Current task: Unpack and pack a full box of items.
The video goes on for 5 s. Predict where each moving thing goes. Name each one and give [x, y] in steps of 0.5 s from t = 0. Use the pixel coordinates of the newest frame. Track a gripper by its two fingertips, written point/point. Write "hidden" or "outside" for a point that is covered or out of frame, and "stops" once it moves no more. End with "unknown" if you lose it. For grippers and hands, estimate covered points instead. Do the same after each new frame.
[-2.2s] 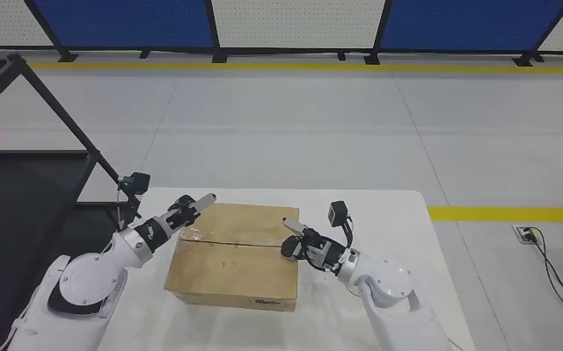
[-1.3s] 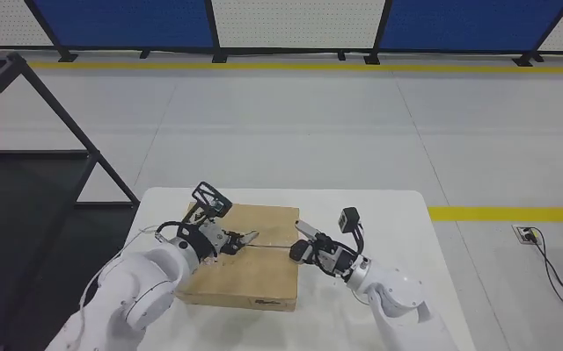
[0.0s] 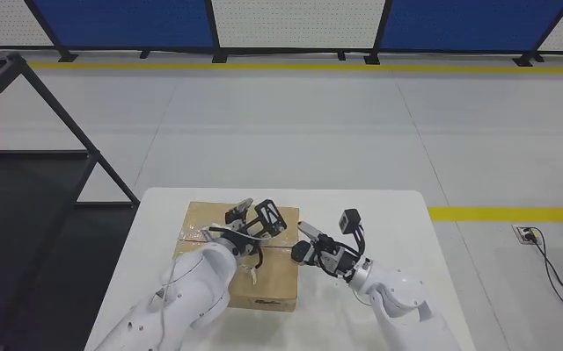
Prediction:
clear packing tape strip: [237, 240] [237, 240] [235, 235] [222, 223] [210, 221] [205, 221] [205, 221] [204, 221] [203, 222] [206, 223] [220, 225]
robot's left gripper: [242, 197]/[267, 239] [255, 213]/[260, 223] [257, 216]/[257, 217] [239, 207]/[239, 207] [219, 201]/[219, 201] [212, 203]/[213, 203] [214, 203]/[214, 203] [212, 205]/[213, 205] [209, 208]/[209, 208] [203, 207]/[215, 210] [178, 211]/[228, 219]
robot's right gripper: [300, 222]/[294, 250] [301, 220]/[295, 248] [300, 219]/[294, 248] [299, 218]/[293, 246] [299, 218]/[293, 246] [299, 218]/[293, 246] [298, 215]/[290, 244] [271, 209]/[272, 240] [255, 205]/[259, 236] [246, 204]/[252, 236] [242, 201]/[249, 234]

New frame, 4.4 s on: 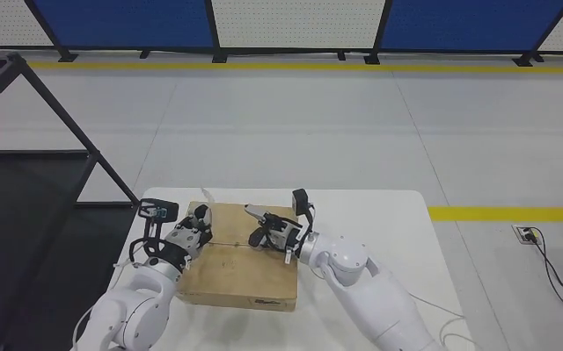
clear packing tape strip: [203, 222] [217, 225] [227, 227] [233, 228] [236, 228] [237, 228] [235, 230] [234, 232] [233, 234] stops
robot's left gripper: [209, 208]/[210, 208] [179, 210]/[227, 218] [193, 207]/[245, 223] [180, 206]/[235, 215] [151, 217]/[207, 213] [145, 219]/[200, 214] [127, 227]/[180, 217] [114, 230]/[165, 216] [98, 245]/[146, 225] [100, 244]/[147, 224] [103, 241]/[151, 223]
robot's right gripper: [247, 204]/[253, 237] [243, 202]/[249, 235] [251, 198]/[255, 231] [252, 192]/[251, 227] [252, 180]/[254, 217] [256, 175]/[260, 212] [241, 173]/[251, 210] [222, 173]/[235, 210] [194, 181]/[216, 216] [175, 194]/[203, 227] [168, 195]/[195, 227]

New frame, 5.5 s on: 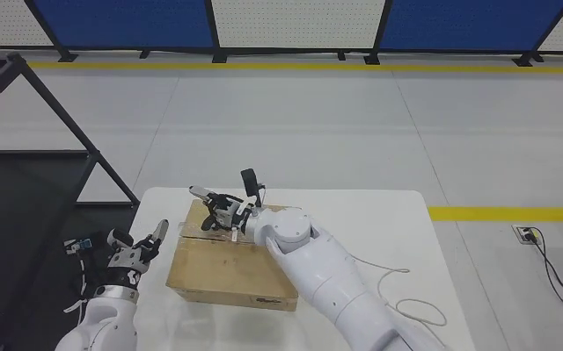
brown cardboard box: [238, 255] [238, 255] [238, 255] [238, 255] [241, 255] [253, 255] [259, 255] stops
clear packing tape strip: [236, 237] [238, 240] [238, 240] [238, 240] [240, 241] [253, 242] [260, 242] stops
robot's left gripper: [119, 233]/[168, 222] [123, 233]/[174, 223] [133, 226]/[185, 220] [138, 220]/[191, 218] [147, 214]/[201, 216] [157, 213]/[212, 222] [174, 217]/[228, 241] [194, 224]/[244, 258] [208, 209]/[243, 217] [225, 209]/[225, 209] [210, 207]/[210, 207]
robot's right gripper: [191, 185]/[207, 222] [187, 202]/[207, 235] [194, 204]/[215, 233] [203, 217]/[224, 242] [226, 220]/[243, 245] [273, 222]/[278, 248] [311, 217]/[298, 241] [313, 213]/[298, 238] [320, 215]/[300, 239] stops

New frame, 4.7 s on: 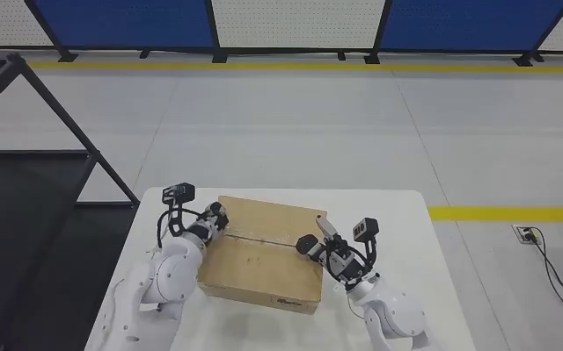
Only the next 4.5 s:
brown cardboard box: [262, 255] [262, 255] [262, 255] [263, 255] [264, 255] [264, 255] [264, 255] [264, 255] [274, 254] [286, 254]
clear packing tape strip: [263, 240] [263, 240] [263, 240] [264, 241] [264, 241] [265, 241] [265, 241] [266, 242] [277, 241] [289, 239]
robot's left gripper: [223, 207]/[224, 207] [207, 212]/[208, 212] [202, 208]/[202, 208] [208, 212]/[208, 212] [198, 203]/[199, 202] [215, 214]/[215, 214] [213, 213]/[213, 212] [213, 210]/[213, 210] stops
robot's right gripper: [320, 216]/[300, 240] [319, 213]/[299, 238] [317, 212]/[297, 237] [317, 212]/[297, 238] [315, 211]/[296, 237] [296, 207]/[284, 237] [261, 204]/[264, 237] [273, 216]/[277, 248] [311, 220]/[306, 251] [345, 222]/[326, 249]

